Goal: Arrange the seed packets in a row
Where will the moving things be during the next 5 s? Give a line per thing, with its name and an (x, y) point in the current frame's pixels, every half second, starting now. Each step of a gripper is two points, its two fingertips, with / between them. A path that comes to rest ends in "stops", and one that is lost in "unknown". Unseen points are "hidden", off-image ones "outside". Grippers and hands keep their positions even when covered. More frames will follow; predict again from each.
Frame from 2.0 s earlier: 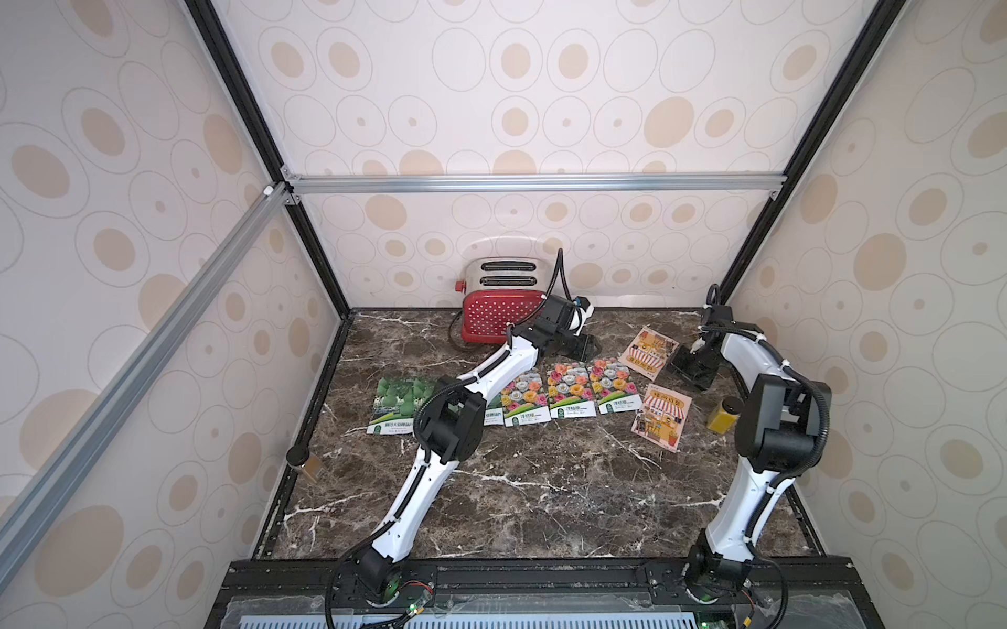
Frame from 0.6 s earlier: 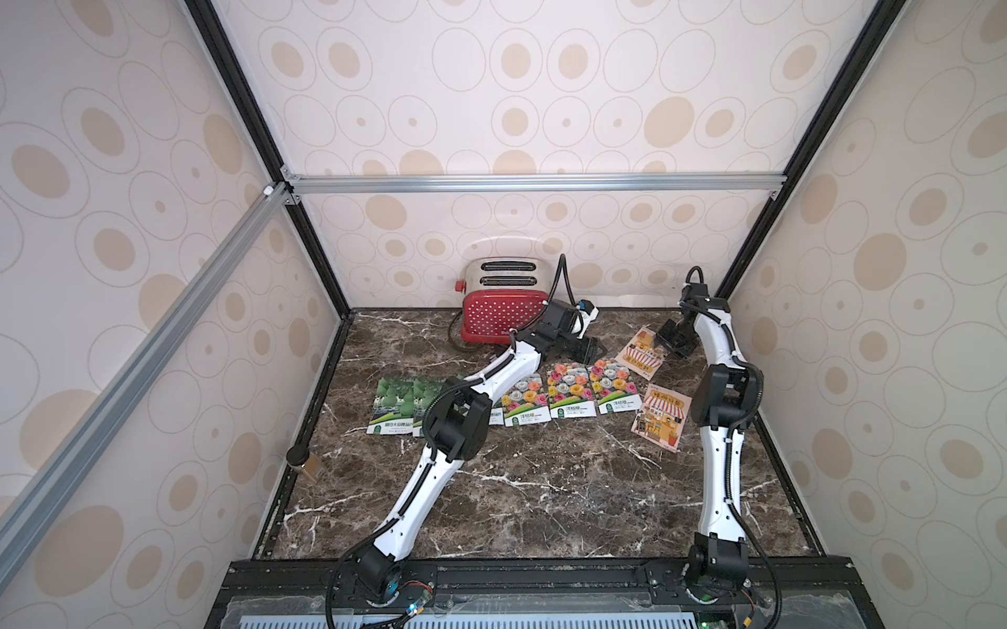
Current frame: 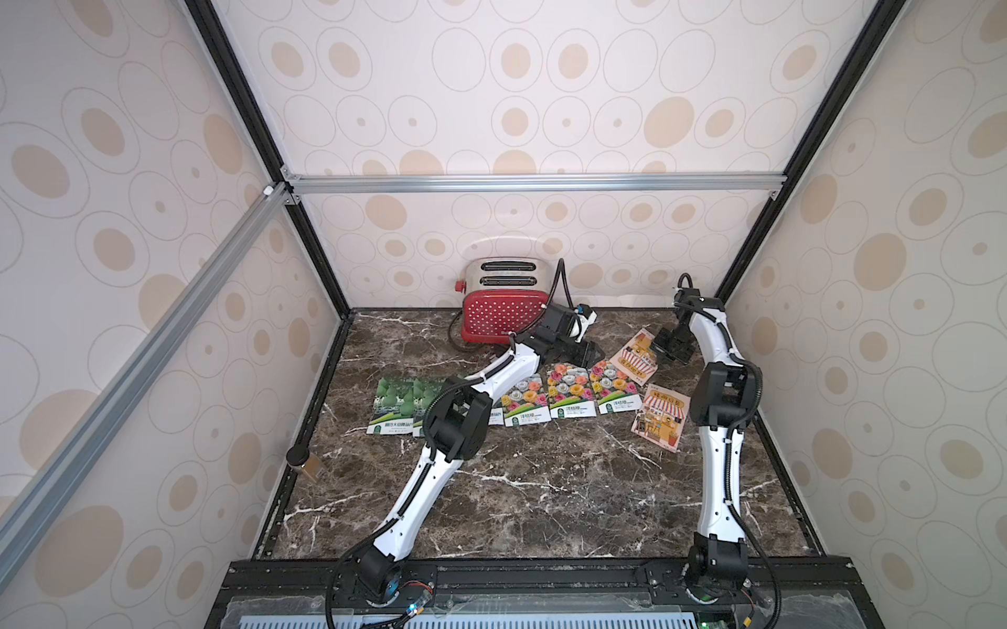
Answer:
orange seed packet with striped awning: (637, 355) (651, 350) (664, 344) (656, 340) (645, 337) (636, 338) (632, 343) (611, 365) (587, 390) stops
robot's left gripper: (587, 350)/(603, 355) (590, 347)/(605, 352) (584, 354)/(599, 354) (593, 344)/(605, 339) (600, 351)/(613, 345) (607, 349)/(618, 343) (617, 339)/(618, 339) (586, 341)/(587, 341) (574, 377)/(575, 377) stops
robot's right gripper: (657, 364)/(658, 364) (669, 385)/(669, 385) (686, 355)/(687, 356) (679, 357)/(679, 357) (663, 351)/(663, 352) (653, 352)/(653, 352) (640, 336)/(649, 349) (636, 336)/(648, 338) (620, 350)/(630, 350) (596, 371)/(605, 370) (589, 379)/(597, 378)

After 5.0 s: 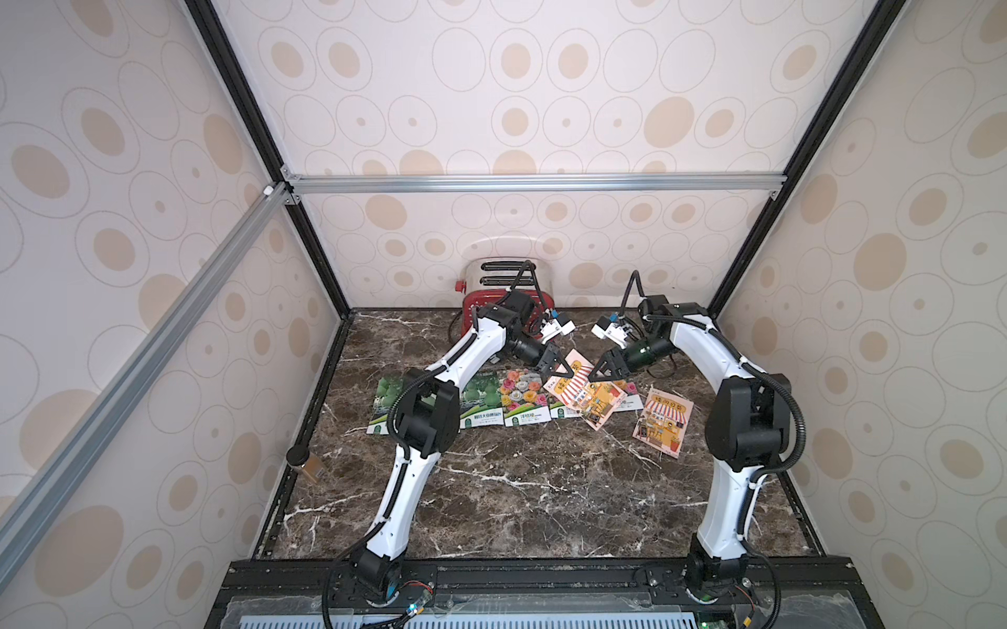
orange seed packet with striped awning: (585, 390) (597, 374) (622, 368) (650, 365) (651, 369) stops
robot's left gripper: (573, 376)/(573, 376) (567, 369)/(572, 369) (539, 352)/(544, 353) (539, 357)/(545, 357) (539, 357)/(545, 358) (539, 361)/(545, 362) (540, 361)/(545, 362) (540, 360)/(546, 361) (540, 361)/(546, 362) (543, 366)/(551, 367) (595, 404)/(603, 408)
robot's right gripper: (589, 379)/(597, 378) (596, 375)/(596, 375) (652, 337)/(652, 337) (657, 361)/(657, 361) (657, 365)/(658, 365) (665, 368)/(665, 368) (662, 369)/(662, 369) (659, 370)/(663, 372) (662, 370)/(671, 375) (673, 357)/(685, 363) (665, 399)/(682, 407)

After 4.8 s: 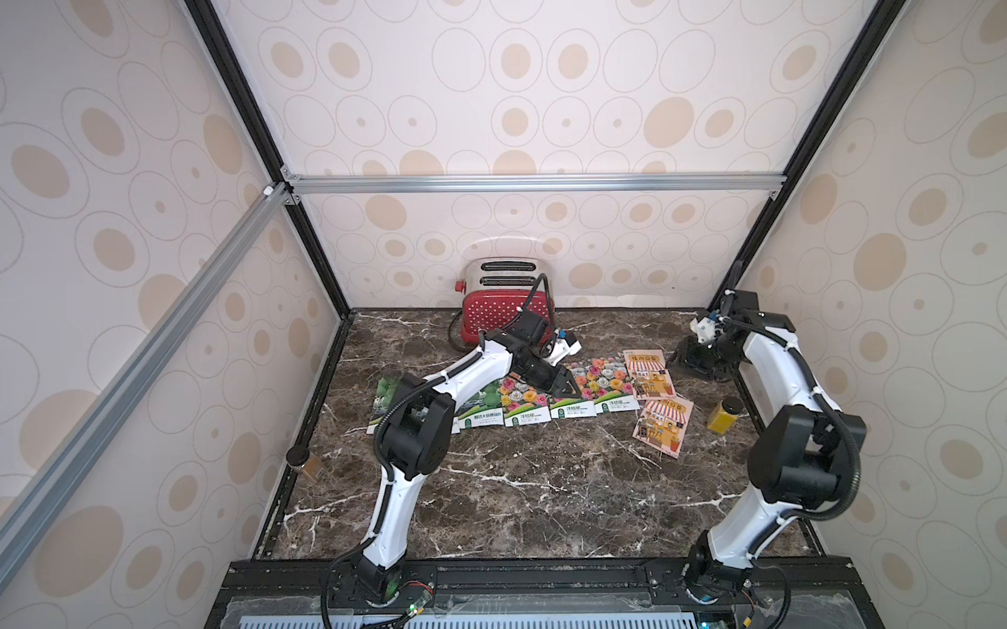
robot's left gripper: (572, 394)/(580, 396) (613, 417)/(622, 423) (616, 418)/(625, 424) (620, 422)/(631, 427) (631, 422)/(642, 428) (636, 415)/(649, 422) (645, 419)/(659, 427) (649, 424)/(661, 430) (653, 431)/(659, 434) (655, 438)/(657, 439) (655, 440)/(659, 442)
robot's right gripper: (668, 366)/(683, 373) (671, 423)/(687, 434) (675, 431)/(691, 444) (676, 428)/(691, 441) (674, 424)/(688, 437) (674, 422)/(687, 434) (674, 423)/(686, 434) (675, 430)/(687, 440) (674, 433)/(686, 444) (675, 437)/(688, 448) (683, 447)/(684, 447)

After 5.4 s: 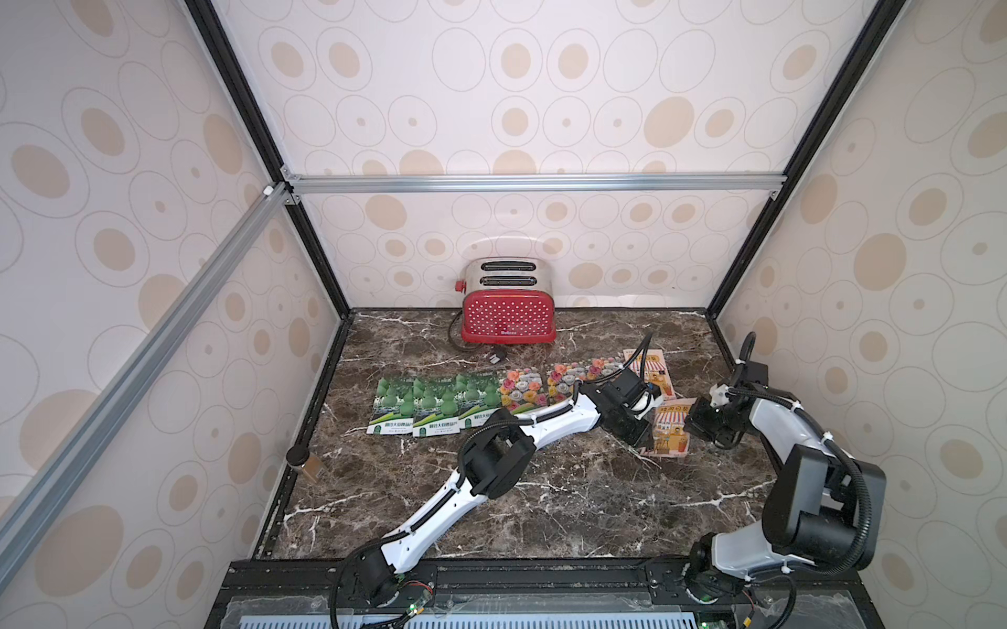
orange seed packet with striped awning: (672, 428) (678, 394) (683, 361) (692, 357) (705, 357) (700, 364) stops
robot's left gripper: (642, 438)/(651, 444) (624, 395)/(633, 400) (612, 392)/(620, 396) (605, 390)/(613, 394) (602, 397)/(609, 401) (602, 397)/(609, 401) (601, 399)/(608, 403) (601, 401)/(608, 404) (605, 395)/(613, 399) (634, 377)/(644, 380) (630, 384)/(640, 387)
robot's right gripper: (686, 429)/(687, 429) (697, 378)/(698, 379) (697, 354)/(698, 354) (711, 339)/(711, 339) (717, 353)/(717, 353) (714, 364)/(715, 364) stops

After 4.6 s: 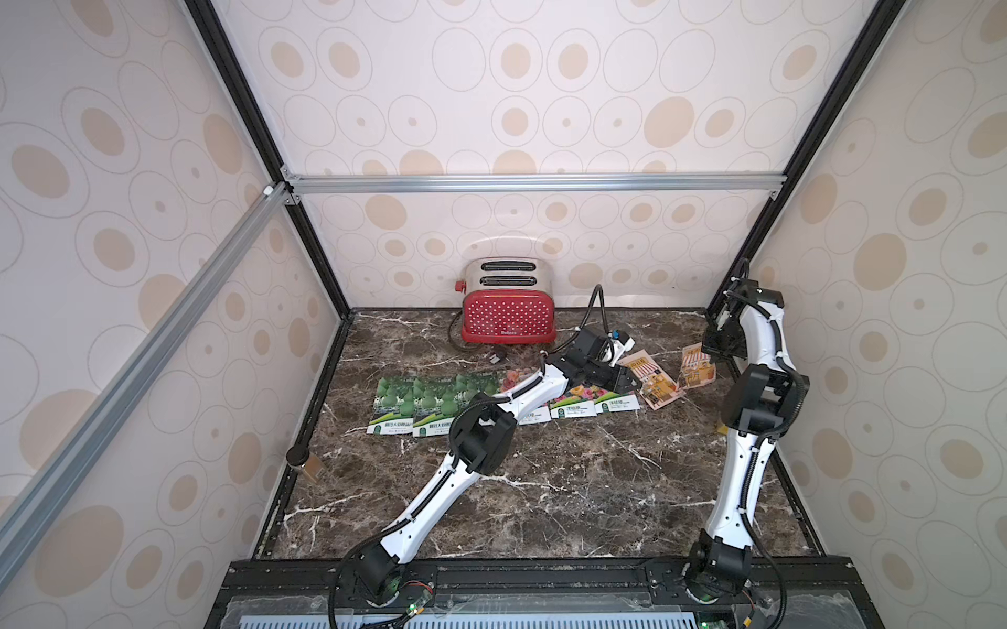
robot's left gripper: (632, 383)/(642, 386) (630, 382)/(640, 385) (628, 378)/(640, 381) (629, 378)/(639, 382) (644, 362)/(654, 367) (646, 363)/(655, 368) (598, 375)/(610, 380) (477, 367)/(513, 376) (373, 407)/(418, 403) (365, 414)/(407, 410) (368, 400)/(408, 395)
robot's right gripper: (712, 362)/(713, 362) (713, 363)/(714, 364) (714, 360)/(714, 360) (717, 358)/(717, 358) (711, 369)/(719, 371) (707, 368)/(720, 373) (648, 353)/(681, 357) (638, 396)/(676, 397) (635, 403)/(676, 400) (634, 406)/(674, 404) (637, 397)/(678, 396)

